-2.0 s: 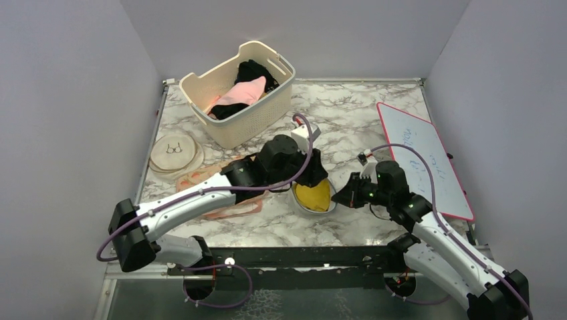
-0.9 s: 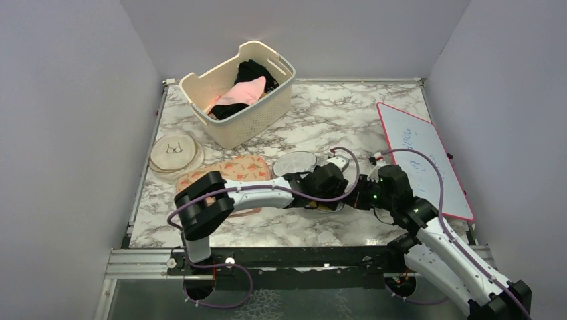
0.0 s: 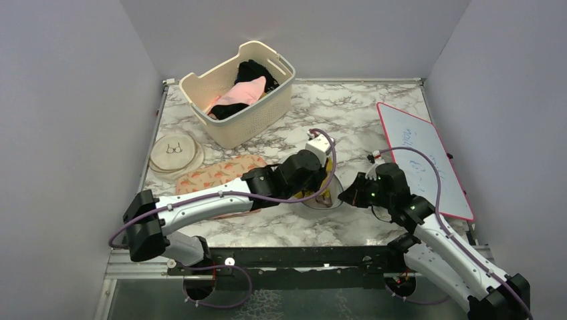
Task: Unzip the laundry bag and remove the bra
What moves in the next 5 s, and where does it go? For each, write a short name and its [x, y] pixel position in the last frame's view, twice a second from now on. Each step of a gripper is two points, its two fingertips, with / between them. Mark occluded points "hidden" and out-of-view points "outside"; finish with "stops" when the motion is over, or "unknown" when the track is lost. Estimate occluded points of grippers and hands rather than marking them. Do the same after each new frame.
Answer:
yellow bra: [318, 179] [313, 166] [295, 119] [245, 76] [222, 88] [223, 96] stops
robot's left gripper: [324, 173]/[326, 174] [318, 159]/[320, 160] [300, 100]/[303, 101] [253, 54]/[256, 54] [228, 75]/[245, 79] [261, 110]/[287, 115] [312, 184]/[321, 190] [319, 195]/[325, 201] [317, 197]/[329, 210] [316, 198]/[335, 217] [324, 202]/[327, 205]
robot's right gripper: [339, 196]/[340, 196] [339, 195]/[340, 195] [339, 195]/[340, 196] [339, 196]/[340, 196] [337, 197]/[338, 197] [331, 203]/[331, 202] [331, 205]/[332, 205] [342, 200]/[342, 200] [342, 201]/[343, 201] [341, 202]/[342, 202] [338, 204]/[339, 204]

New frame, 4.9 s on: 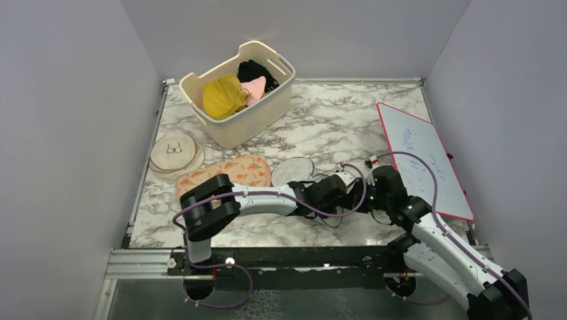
taupe bra: hidden hidden [315, 194] [315, 194] [318, 180] [328, 145] [318, 111] [255, 78] [234, 90] [232, 96] [228, 95]
robot's left gripper: [325, 203]/[330, 207] [321, 194]/[323, 196] [326, 188]/[327, 189] [337, 162]/[339, 164] [333, 144]/[335, 146] [335, 78]/[338, 80] [292, 1]/[295, 1] outside [220, 12]/[223, 12] [234, 59]/[236, 58] [210, 94]/[235, 90]
robot's right gripper: [339, 203]/[340, 203] [336, 206]/[337, 206] [329, 203]/[330, 203] [328, 200]/[329, 200] [330, 200]/[331, 201] [330, 201]/[331, 201] [330, 200]/[331, 200] [330, 199]/[331, 199] stops

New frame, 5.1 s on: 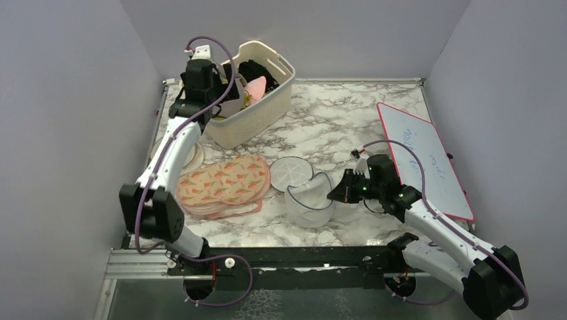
white mesh laundry bag: [305, 194] [306, 186] [308, 182] [307, 183] [307, 183] [308, 183] [309, 183] [316, 188] [312, 182] [305, 178] [290, 170]
robot's left gripper: [206, 92]/[233, 86] [210, 112]/[239, 110] [243, 120]/[268, 124] [272, 137]/[293, 145] [267, 151]/[276, 156] [267, 155]/[275, 159] [274, 156]/[276, 157] [283, 157]/[284, 158] [277, 139]/[279, 140] [264, 129]/[266, 130] [273, 132]/[275, 133]
robot's right gripper: [328, 195]/[328, 195] [324, 176]/[325, 176] [338, 169]/[345, 169] [342, 164]/[356, 161] [344, 174]/[357, 169] [342, 180]/[359, 172] stops

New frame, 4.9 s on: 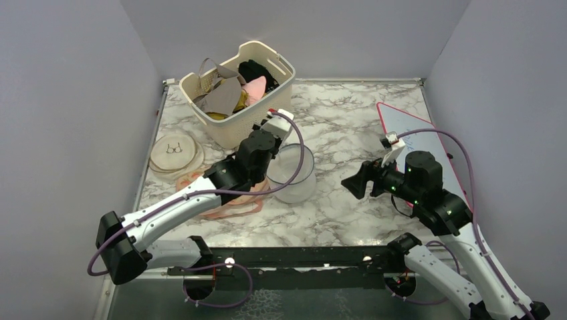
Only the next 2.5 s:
robot's left gripper: [268, 129]/[270, 130] [292, 149]/[293, 151] [303, 176]/[304, 178] [300, 193]/[302, 195] [289, 179]/[313, 197] [253, 118]/[287, 131]
robot's right gripper: [343, 180]/[360, 173] [342, 180]/[360, 173] [343, 180]/[360, 172] [343, 180]/[361, 172] [343, 180]/[361, 172] [350, 175]/[368, 165]

